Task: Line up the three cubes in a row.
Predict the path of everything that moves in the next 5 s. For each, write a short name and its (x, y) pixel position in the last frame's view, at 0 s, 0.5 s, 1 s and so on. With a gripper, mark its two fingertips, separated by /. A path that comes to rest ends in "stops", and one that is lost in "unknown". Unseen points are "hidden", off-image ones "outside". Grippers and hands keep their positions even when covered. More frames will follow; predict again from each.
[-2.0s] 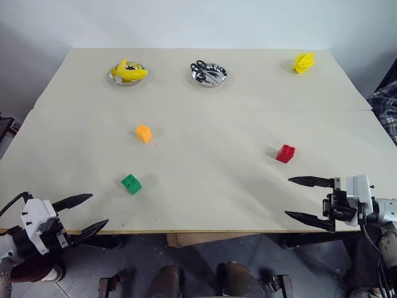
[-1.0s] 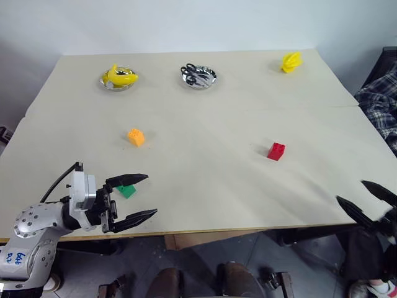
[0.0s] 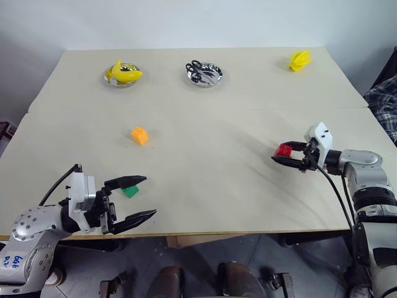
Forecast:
red toy block: (283, 153) (256, 158) (235, 169) (247, 170) (247, 173) (248, 173) (249, 173) (247, 173) (250, 174) (253, 174) (256, 174)
green toy block: (129, 188) (125, 189) (128, 187) (127, 187) (127, 187) (127, 187) (130, 186) (127, 188) (131, 183) (135, 178) (201, 172)
orange toy block: (140, 136) (135, 137) (139, 135) (138, 135) (138, 135) (139, 135) (141, 134) (138, 135) (142, 134) (145, 133) (149, 132)
left gripper: (147, 178)/(156, 211) (130, 177)/(142, 208) (122, 182)/(131, 214) (122, 181)/(131, 212) (107, 183)/(121, 211) (71, 191)/(92, 212) (55, 217)/(78, 234) (109, 186)/(125, 208) (118, 183)/(132, 198) (128, 179)/(138, 188) (195, 168)/(198, 181)
right gripper: (280, 145)/(271, 158) (255, 150)/(249, 163) (231, 161)/(231, 176) (244, 161)/(244, 177) (249, 162)/(250, 181) (265, 156)/(267, 186) (273, 160)/(269, 195) (275, 171)/(278, 207) (274, 172)/(276, 209) (273, 173)/(275, 210) (301, 169)/(294, 205)

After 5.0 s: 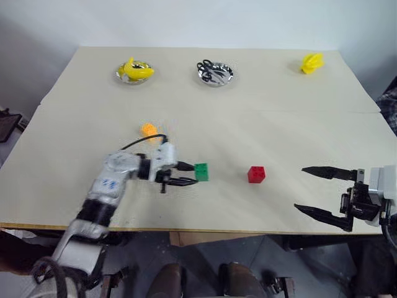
green toy block: (201, 172) (218, 172) stops
orange toy block: (149, 132) (149, 132) (148, 132) (142, 133) (144, 132) (143, 133) (147, 143) (157, 159) (167, 175) (176, 176) (176, 174)
left gripper: (195, 168)/(198, 181) (213, 167)/(215, 180) (211, 162)/(213, 186) (142, 155)/(155, 176) (106, 148)/(127, 163) (122, 127)/(143, 141) (140, 133)/(156, 147) (152, 151)/(163, 165) (164, 168)/(171, 184) (159, 169)/(164, 186) (141, 167)/(147, 186)
right gripper: (301, 169)/(294, 205) (305, 171)/(295, 207) (300, 168)/(291, 204) (286, 159)/(277, 194) (277, 151)/(269, 186) (274, 149)/(266, 184) (278, 151)/(269, 186) (286, 159)/(276, 194) (293, 167)/(284, 201) (292, 169)/(283, 203) (290, 171)/(282, 205)

